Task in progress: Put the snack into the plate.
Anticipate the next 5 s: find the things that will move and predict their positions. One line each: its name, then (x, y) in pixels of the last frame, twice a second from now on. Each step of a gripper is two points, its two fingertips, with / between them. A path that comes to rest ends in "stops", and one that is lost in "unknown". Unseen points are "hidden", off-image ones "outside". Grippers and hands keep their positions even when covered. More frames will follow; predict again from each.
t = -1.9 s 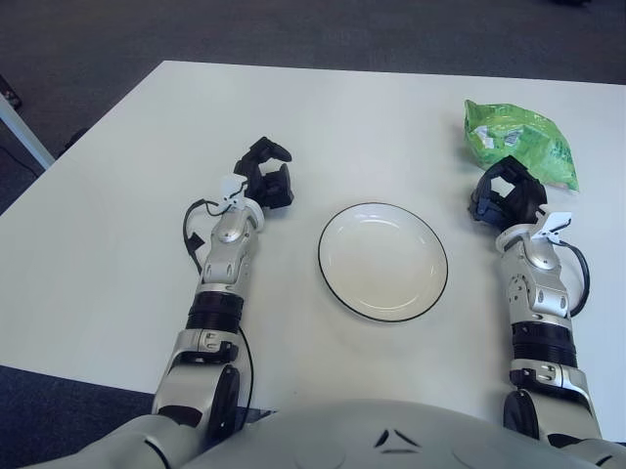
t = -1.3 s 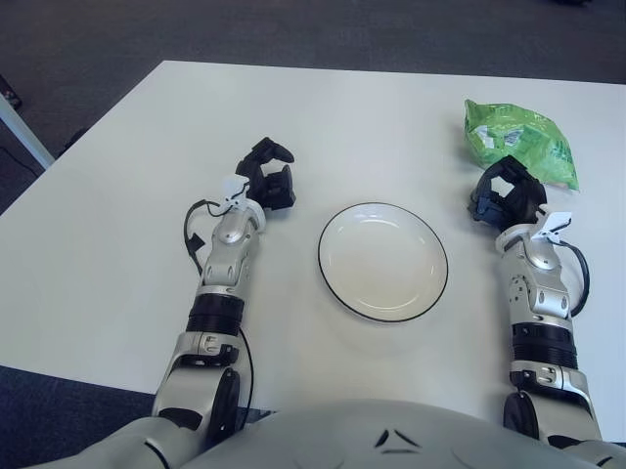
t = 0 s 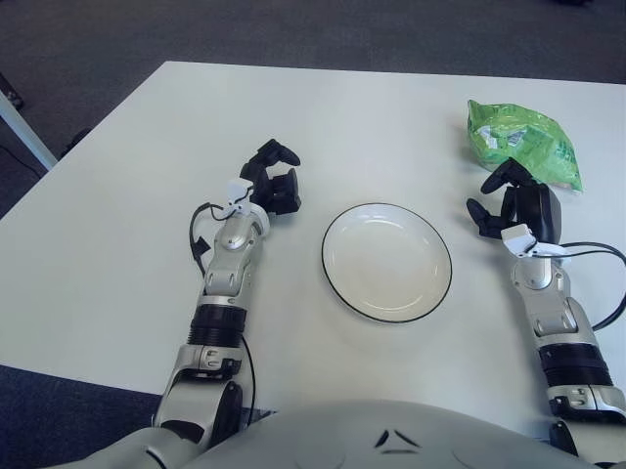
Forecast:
right gripper: (468, 199)/(481, 192) (480, 193)/(497, 180) (493, 186)/(512, 166) (509, 176)/(524, 147) (525, 160)/(532, 121) (531, 146)/(529, 97) (541, 120)/(546, 68) (525, 122)/(531, 70) (512, 134)/(517, 89) (499, 146)/(503, 107) (492, 157)/(495, 120)

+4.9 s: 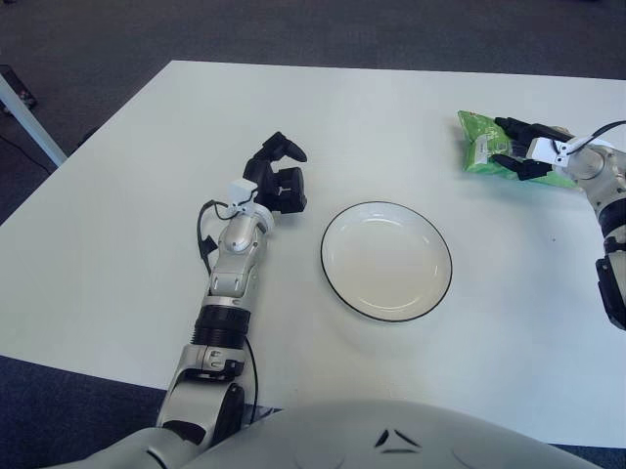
green snack bag: (521, 149) (522, 151) (527, 152) (546, 154) (552, 154) (535, 143) (512, 119) (488, 102) (441, 134) (411, 151) (397, 190)
right gripper: (492, 156)/(495, 119) (490, 162)/(495, 121) (491, 167)/(500, 123) (503, 170)/(517, 127) (511, 162)/(524, 123) (503, 147)/(514, 109) (487, 126)/(495, 81) (473, 114)/(468, 62) (443, 161)/(415, 108) (426, 178)/(389, 132) (423, 214)/(373, 177)

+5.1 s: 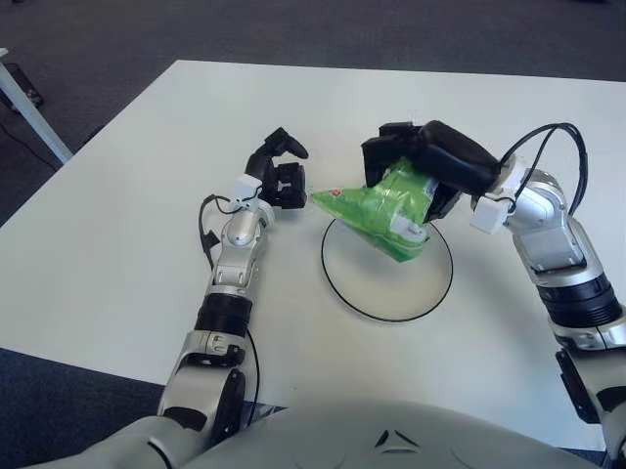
green snack bag: (394, 197) (394, 213) (398, 225) (402, 246) stops
right gripper: (423, 221)/(370, 187) (425, 234)/(369, 204) (432, 248)/(369, 212) (443, 276)/(353, 224) (440, 273)/(339, 202) (446, 268)/(344, 190) (493, 245)/(385, 166) (568, 210)/(422, 145) (582, 178)/(437, 131) (555, 145)/(460, 107) (522, 112)/(485, 81)

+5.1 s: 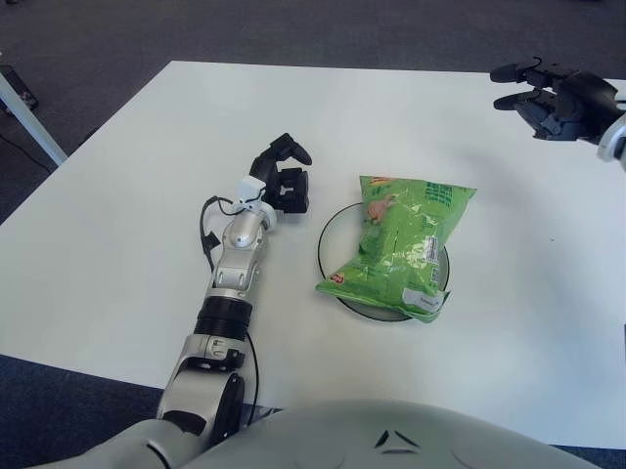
left gripper: (304, 170)/(311, 164) (304, 170)/(311, 164) (304, 170)/(311, 164) (302, 168)/(308, 163) (302, 168)/(308, 164) (300, 168)/(306, 165) (297, 166)/(302, 163) (296, 165)/(301, 162) (297, 163)/(303, 159) stops
right gripper: (515, 106)/(490, 75) (479, 126)/(471, 113) (507, 123)/(502, 118) (489, 140)/(492, 138) (476, 173)/(479, 166) (466, 187)/(471, 180) (463, 187)/(471, 179) (456, 183)/(462, 177) (448, 181)/(452, 178) (450, 178)/(456, 175) (459, 172)/(466, 168)

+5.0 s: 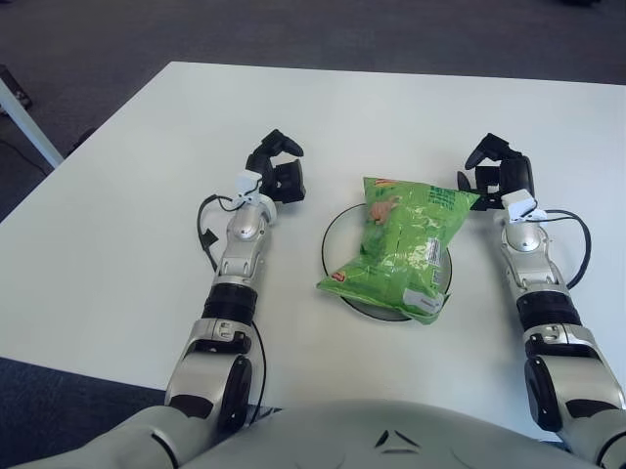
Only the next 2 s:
green snack bag: (403, 249) (394, 247) (388, 246) stops
right gripper: (459, 172)/(466, 168) (479, 164)/(484, 160) (478, 177)/(488, 176) (471, 176)/(482, 176) (471, 176)/(482, 176)

